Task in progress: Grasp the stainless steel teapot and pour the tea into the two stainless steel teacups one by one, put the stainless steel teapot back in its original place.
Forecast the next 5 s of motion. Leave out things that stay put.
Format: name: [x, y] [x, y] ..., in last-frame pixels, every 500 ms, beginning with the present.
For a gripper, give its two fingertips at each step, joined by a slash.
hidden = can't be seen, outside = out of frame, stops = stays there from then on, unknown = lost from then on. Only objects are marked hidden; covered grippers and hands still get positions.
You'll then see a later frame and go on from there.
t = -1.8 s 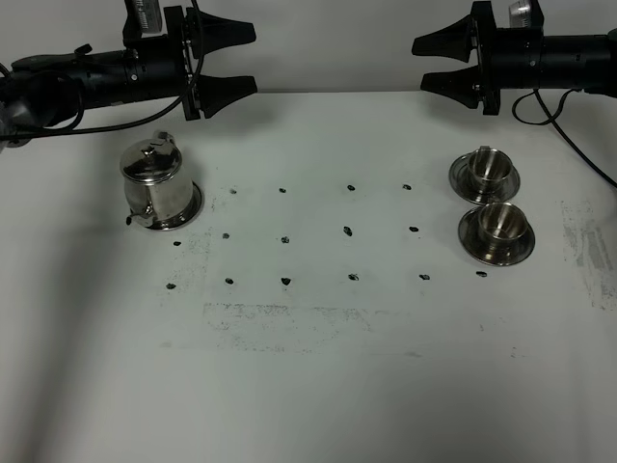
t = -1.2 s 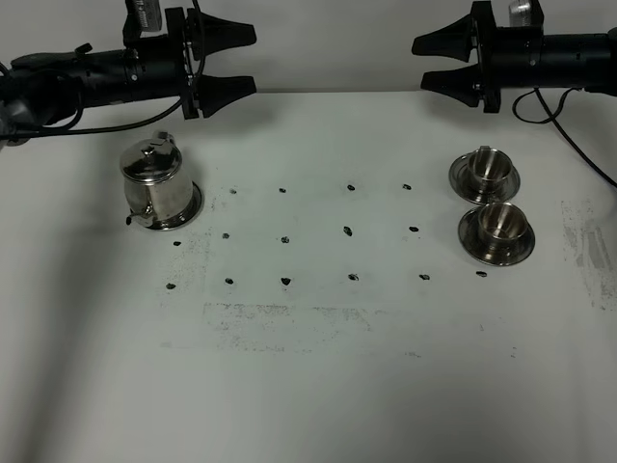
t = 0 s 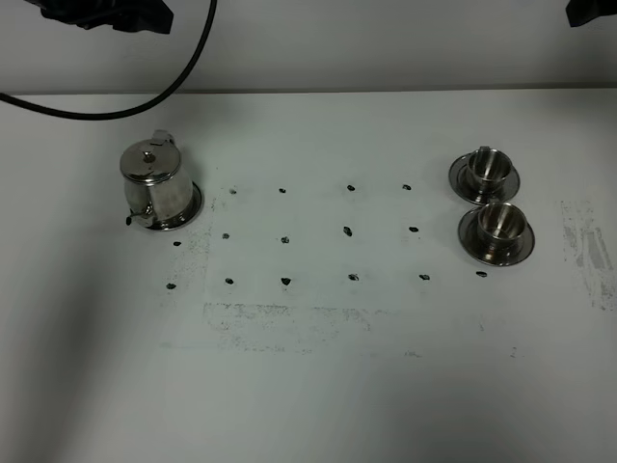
left gripper: [168, 32]/[172, 16] [194, 14]/[198, 3] [188, 31]/[196, 15] [188, 31]/[196, 15] [188, 31]/[196, 15] [188, 31]/[196, 15] [180, 27]/[187, 13] [171, 49]/[179, 39] [173, 101]/[184, 96] [171, 133]/[181, 129] [152, 135]/[163, 132]

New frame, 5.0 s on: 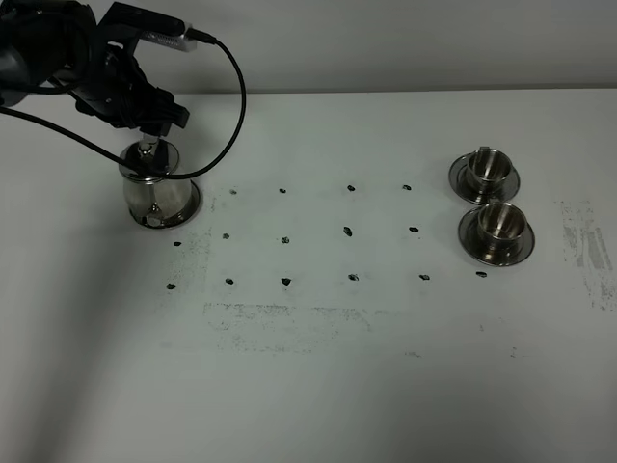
stainless steel teapot: [154, 180] [151, 180] [148, 182] [146, 184] [146, 184] [146, 184] [147, 186] [149, 189] [150, 194] [151, 196] [154, 198]
round steel teapot coaster: [165, 201] [161, 200] [157, 202] [153, 204] [153, 204] [153, 204] [154, 205] [155, 208] [157, 214] [159, 217] [162, 218]
left gripper: [152, 135]/[163, 132] [135, 137]/[145, 134] [117, 140]/[127, 138] [99, 142]/[109, 141] [47, 132]/[60, 129] [75, 127]/[80, 119] [88, 148]/[93, 139] [99, 172]/[104, 163] [101, 203]/[106, 195] [102, 226]/[109, 216] [84, 232]/[93, 222]

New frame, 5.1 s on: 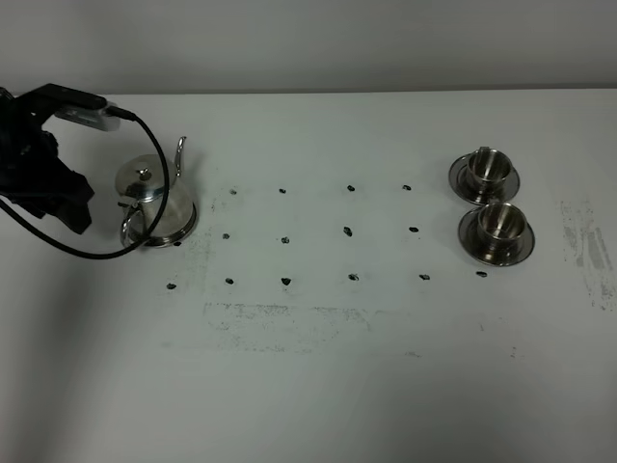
stainless steel teapot: [154, 198] [154, 198] [154, 198] [154, 198] [154, 198] [154, 198] [155, 197] [157, 192] [165, 176] [196, 126] [255, 91]
left gripper: [80, 233]/[90, 223] [80, 190]/[89, 178] [118, 202]/[127, 190] [131, 219]/[144, 211] [122, 218]/[157, 219] [121, 221]/[158, 226] [122, 225]/[157, 230] [132, 229]/[150, 230] [141, 216]/[151, 216] [164, 165]/[173, 166] [218, 129]/[226, 131]

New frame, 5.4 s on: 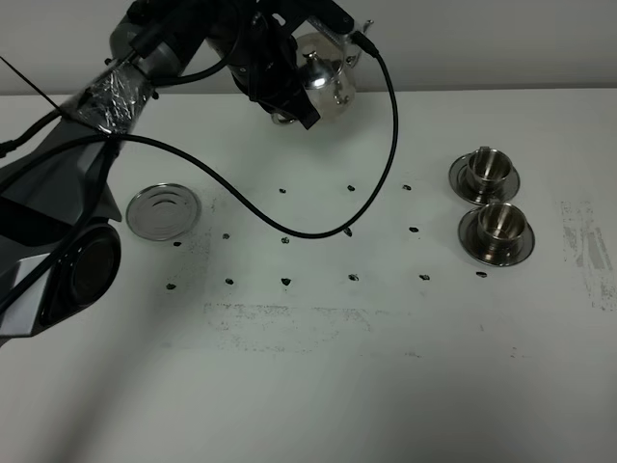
stainless steel teapot: [319, 78] [358, 92] [382, 95] [389, 98] [397, 89] [395, 99] [398, 101] [401, 103] [406, 105] [403, 104] [401, 118]
left gripper: [281, 114]/[289, 117] [316, 118]/[322, 123] [338, 112]/[343, 118] [344, 106]/[347, 113] [352, 92]/[354, 99] [351, 97]/[352, 105] [354, 96]/[354, 104] [358, 95]/[358, 102] [364, 94]/[362, 102] [362, 91]/[360, 98] [362, 101]/[360, 109]

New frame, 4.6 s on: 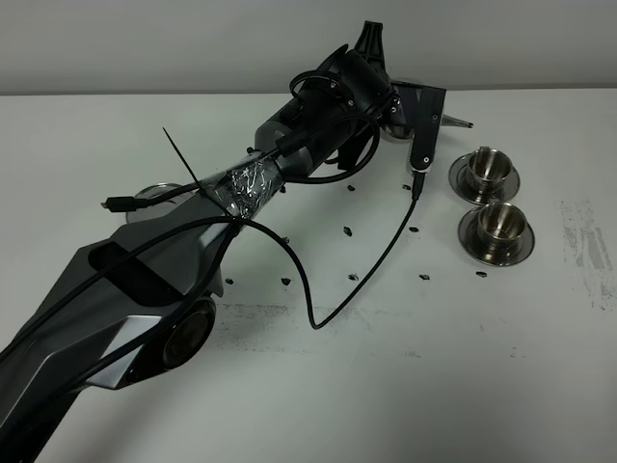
stainless steel teapot: [402, 104] [403, 118] [410, 120] [412, 119] [416, 119] [420, 122] [420, 123] [421, 121] stops
left gripper: [362, 90]/[360, 97] [364, 101]/[361, 109] [373, 100]/[370, 108] [376, 99]/[374, 106] [381, 97]/[378, 105] [385, 99]/[381, 107] [385, 100]/[381, 108] [386, 98]/[383, 105] [388, 95]/[384, 102] stops

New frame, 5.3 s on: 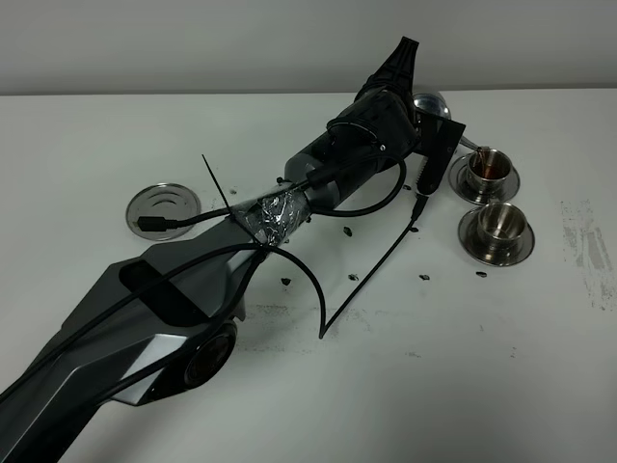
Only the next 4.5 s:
stainless steel teapot: [422, 117] [420, 114] [420, 112] [420, 111] [419, 111] [419, 111] [418, 111] [418, 110] [418, 113] [407, 116]
left gripper: [389, 93]/[386, 99] [388, 90]/[384, 97] [387, 88]/[383, 95] [388, 86]/[384, 93] [388, 86]/[384, 93] [389, 85]/[384, 92] [389, 84]/[384, 91] [389, 84]/[385, 91] [385, 90]/[381, 96] [368, 99]/[366, 107]

